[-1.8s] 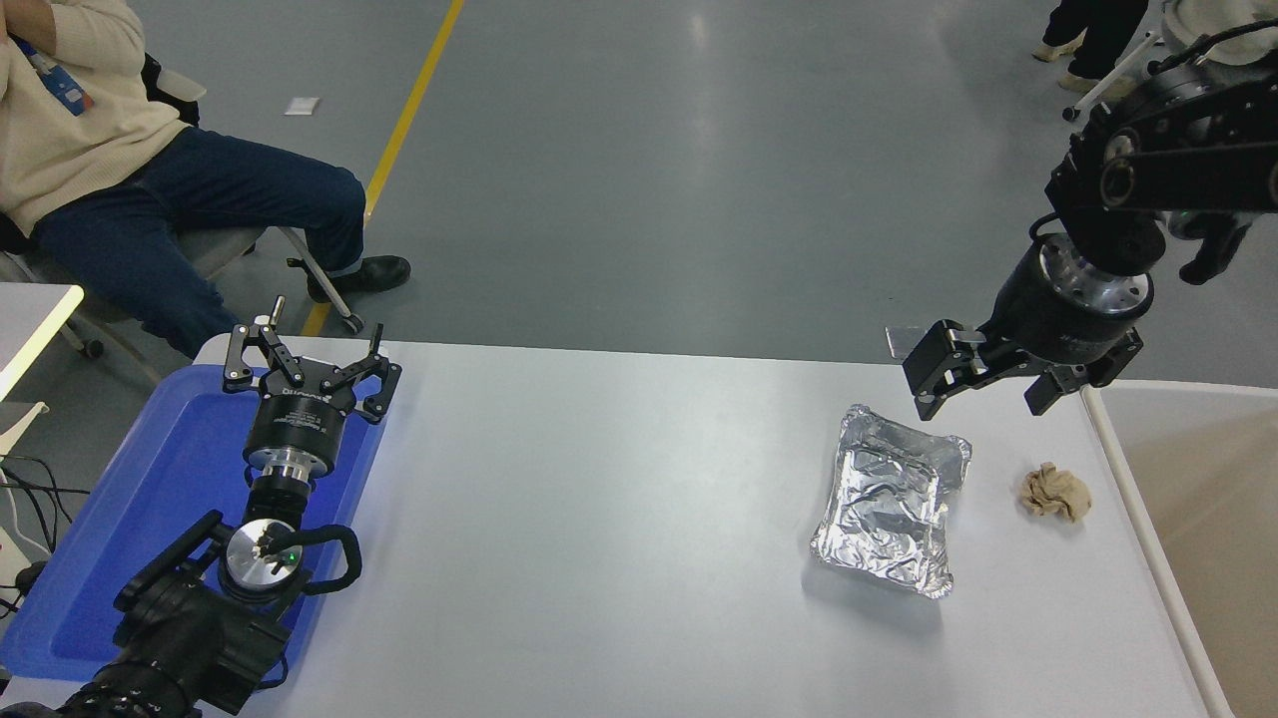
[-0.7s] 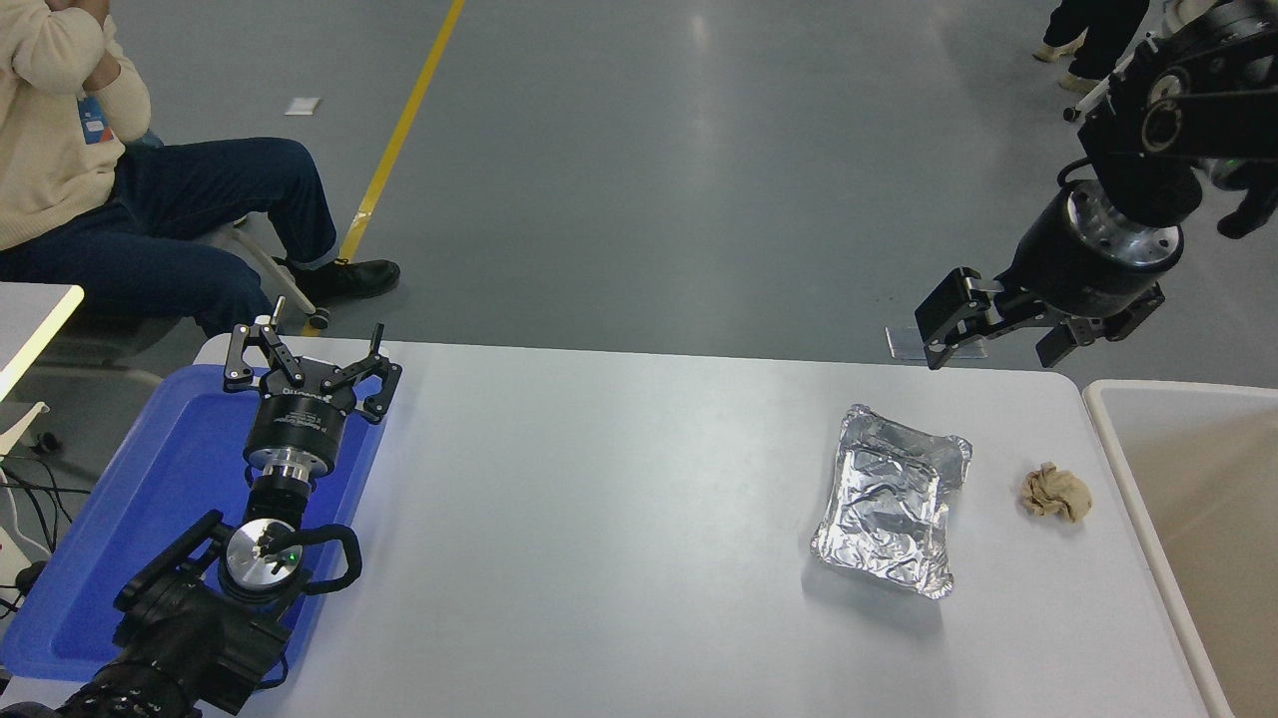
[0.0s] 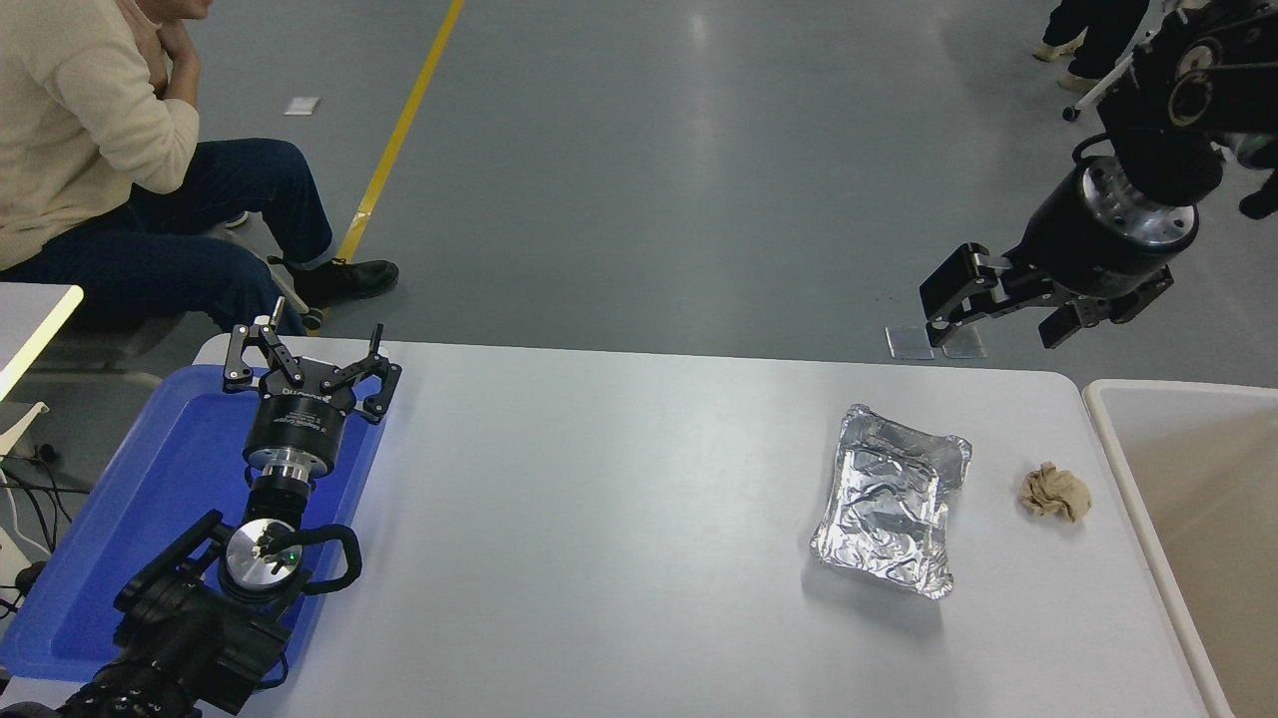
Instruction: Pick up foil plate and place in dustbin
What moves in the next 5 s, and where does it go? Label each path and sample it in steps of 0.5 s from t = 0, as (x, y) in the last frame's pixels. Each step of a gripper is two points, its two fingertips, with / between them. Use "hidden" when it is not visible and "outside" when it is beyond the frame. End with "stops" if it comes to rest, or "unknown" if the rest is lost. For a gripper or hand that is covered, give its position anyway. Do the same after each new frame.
silver foil tray: (891, 503) (891, 503) (891, 503) (891, 503) (891, 503) (891, 503) (891, 503) (891, 503) (893, 499) (904, 481) (934, 465)
robot's right gripper: (942, 334)/(1046, 337) (946, 332)/(1049, 340) (931, 431)/(1028, 437) (895, 463)/(983, 468) (891, 495)/(973, 502) (929, 511)/(1010, 527) (927, 519)/(982, 538) (926, 526)/(960, 538) (937, 553)/(937, 553) (952, 534)/(952, 534) (989, 510)/(989, 510)

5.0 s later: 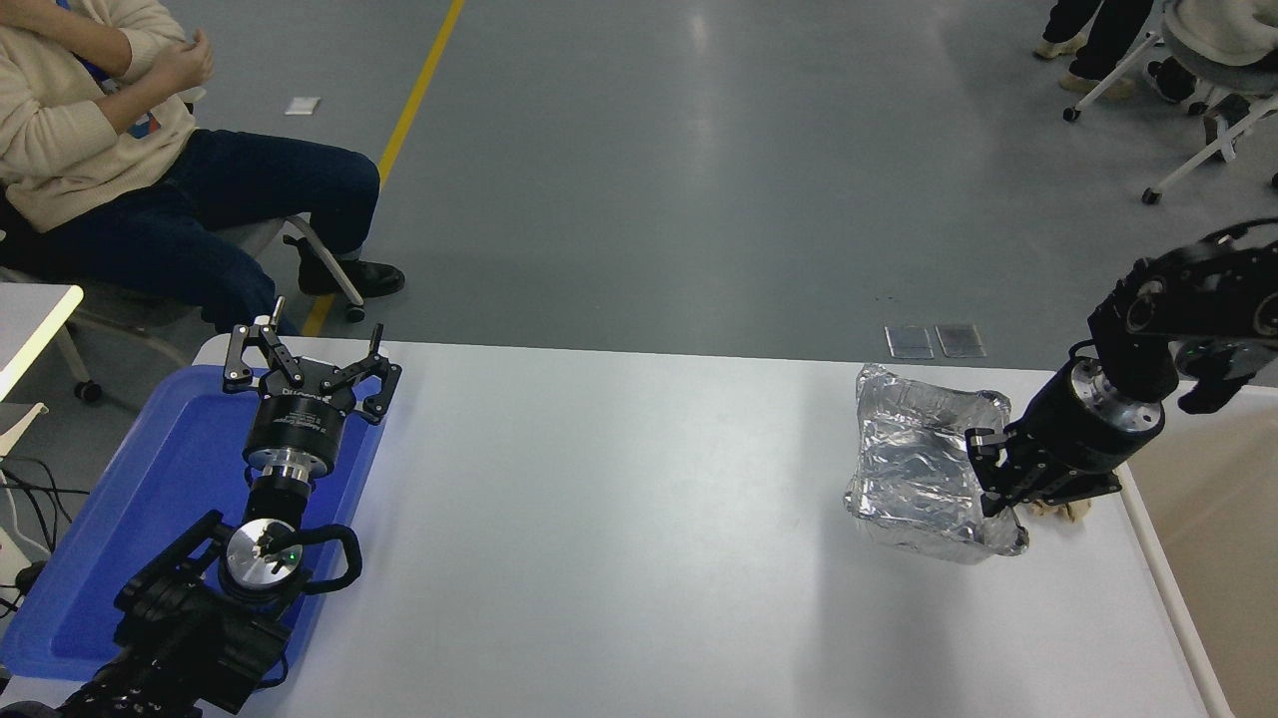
silver foil tray: (934, 465) (944, 406) (980, 329) (1003, 273) (1084, 267) (1275, 338) hidden hidden hidden hidden (1276, 530)
robot's right gripper: (990, 510)/(990, 510) (1011, 447)/(1011, 447) (1050, 356)/(1050, 356) (1070, 317)/(1070, 317) (1127, 305)/(1127, 305) outside outside outside outside outside outside

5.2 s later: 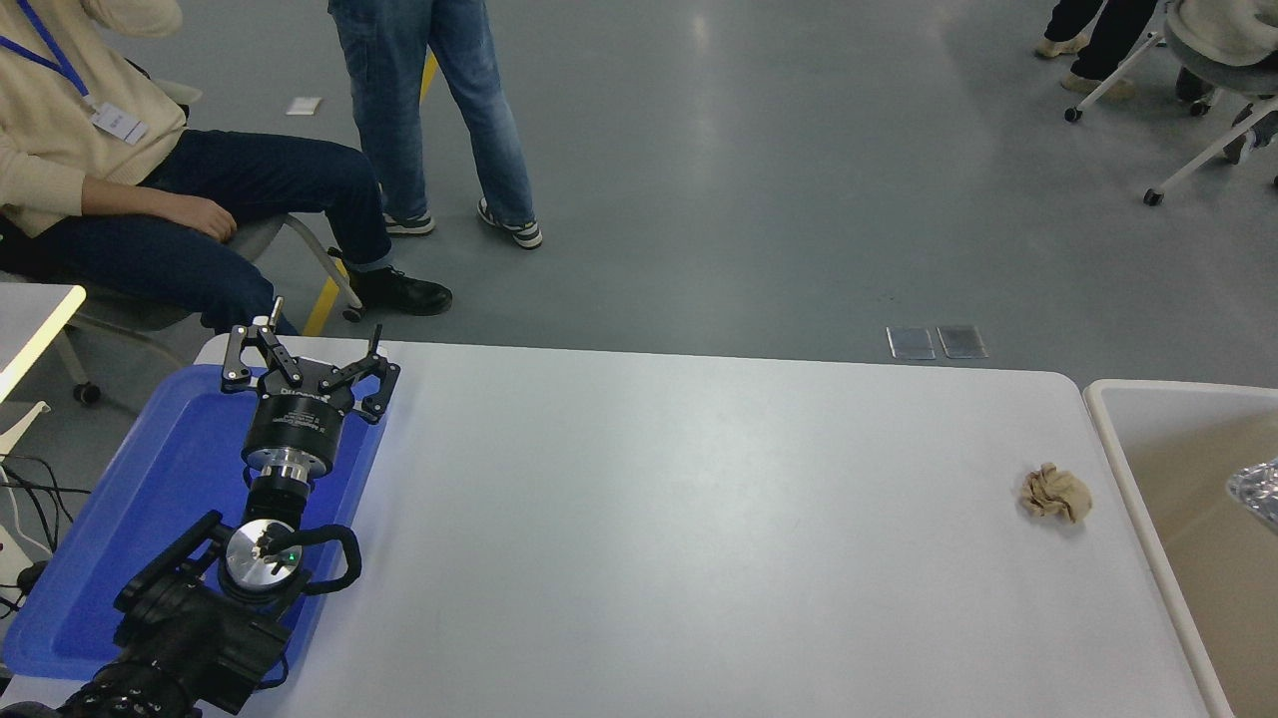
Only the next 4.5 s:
silver foil tray: (1276, 515) (1276, 513) (1276, 526) (1230, 594) hidden hidden hidden hidden hidden hidden

